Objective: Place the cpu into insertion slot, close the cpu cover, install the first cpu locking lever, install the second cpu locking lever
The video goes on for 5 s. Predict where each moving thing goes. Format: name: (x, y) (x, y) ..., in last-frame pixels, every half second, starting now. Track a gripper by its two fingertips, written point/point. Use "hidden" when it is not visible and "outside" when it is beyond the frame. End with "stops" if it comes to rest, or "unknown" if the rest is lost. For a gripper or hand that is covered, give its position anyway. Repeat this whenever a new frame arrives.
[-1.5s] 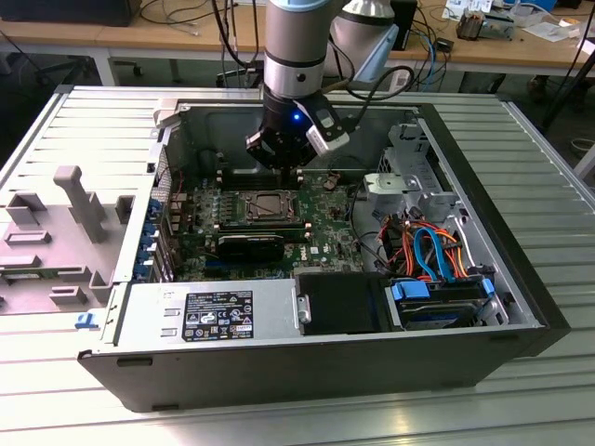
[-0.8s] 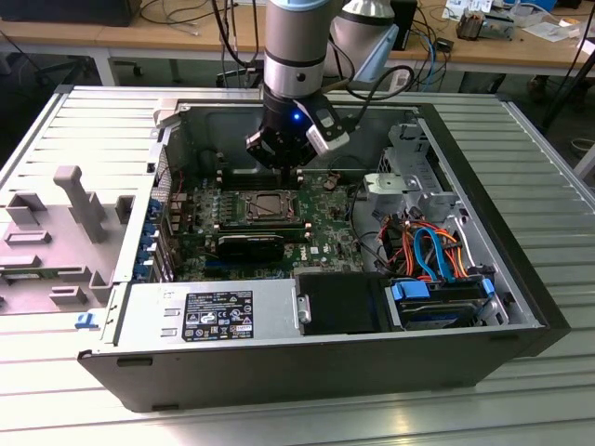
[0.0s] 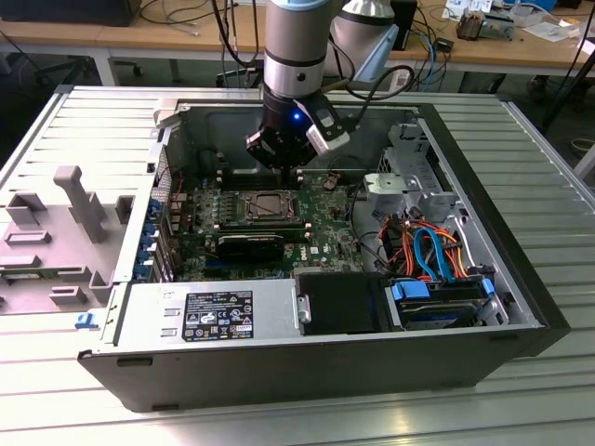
gripper: (284, 182)/(283, 182) (284, 184)/(284, 184) (286, 186)/(286, 186) (291, 194)/(291, 194) (293, 200)/(293, 200) (293, 206)/(293, 206) (293, 210)/(293, 210) (293, 217)/(292, 217) (289, 219)/(289, 219) (284, 220)/(284, 220) (278, 222)/(278, 222)

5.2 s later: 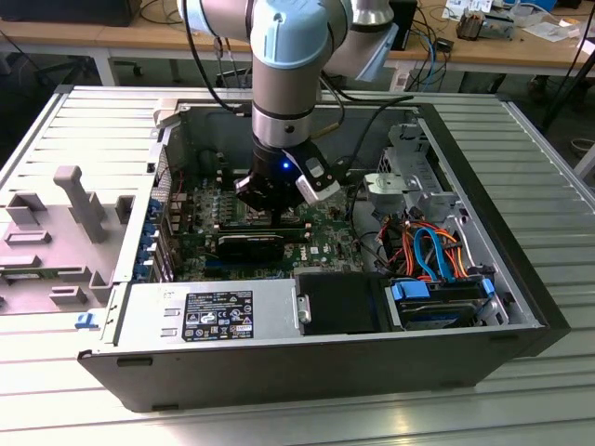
gripper: (276, 223)/(275, 223) (272, 223)/(271, 223) (269, 223)/(269, 223) (265, 222)/(264, 222) (258, 222)/(257, 222) (252, 222)/(252, 222) (246, 222)/(245, 222) (242, 222)/(242, 222) stops

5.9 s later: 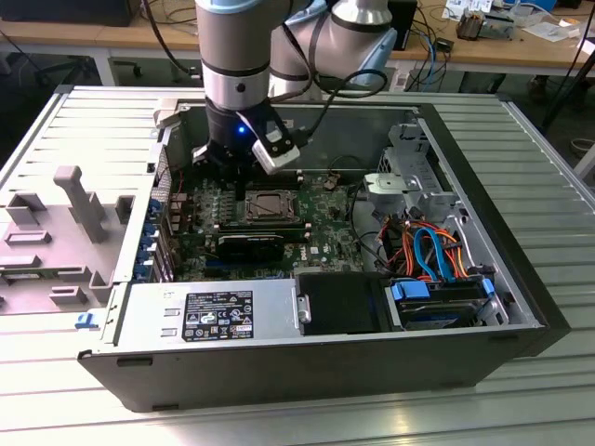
gripper: (242, 196)/(242, 196) (254, 196)/(253, 196) (263, 195)/(262, 195) (271, 203)/(270, 203) (275, 209)/(275, 209) (275, 213)/(274, 213) (270, 214)/(269, 214) (268, 217)/(268, 217) (262, 218)/(262, 218) (256, 217)/(255, 217) (253, 218)/(253, 218)

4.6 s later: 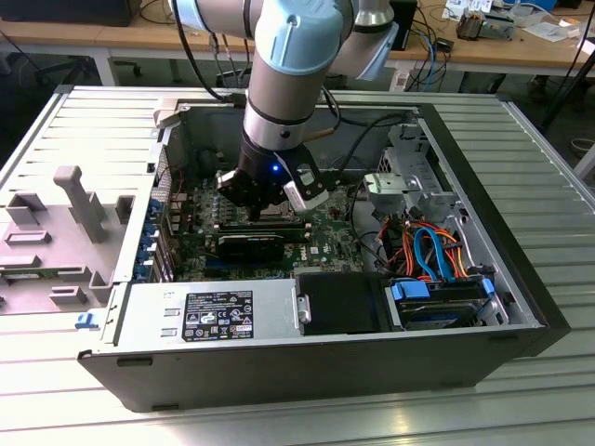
gripper: (254, 217)/(254, 217) (253, 218)/(253, 218) (250, 220)/(250, 220) (248, 220)/(247, 220) stops

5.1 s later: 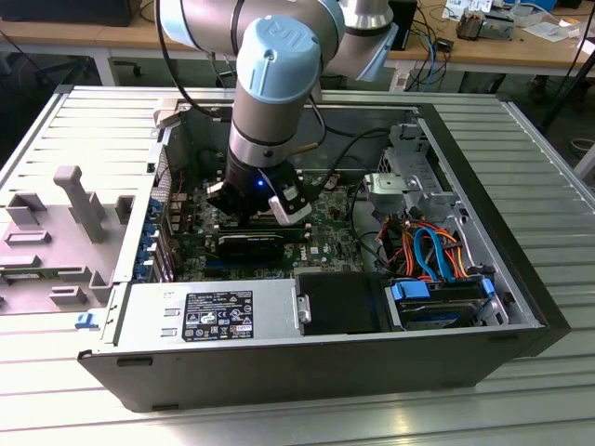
gripper: (244, 223)/(243, 223) (244, 219)/(244, 219) (247, 217)/(246, 217) (259, 213)/(258, 213) (262, 203)/(262, 203) (263, 199)/(262, 199) (263, 205)/(263, 205) (265, 206)/(265, 206) (267, 205)/(267, 205) (268, 197)/(268, 197) (268, 187)/(268, 187)

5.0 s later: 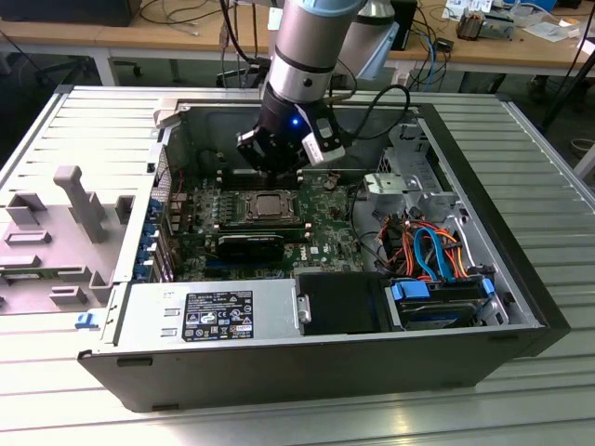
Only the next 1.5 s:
gripper: (268, 187)/(268, 187) (268, 186)/(268, 186) (280, 187)/(280, 187) (283, 187)/(283, 187)

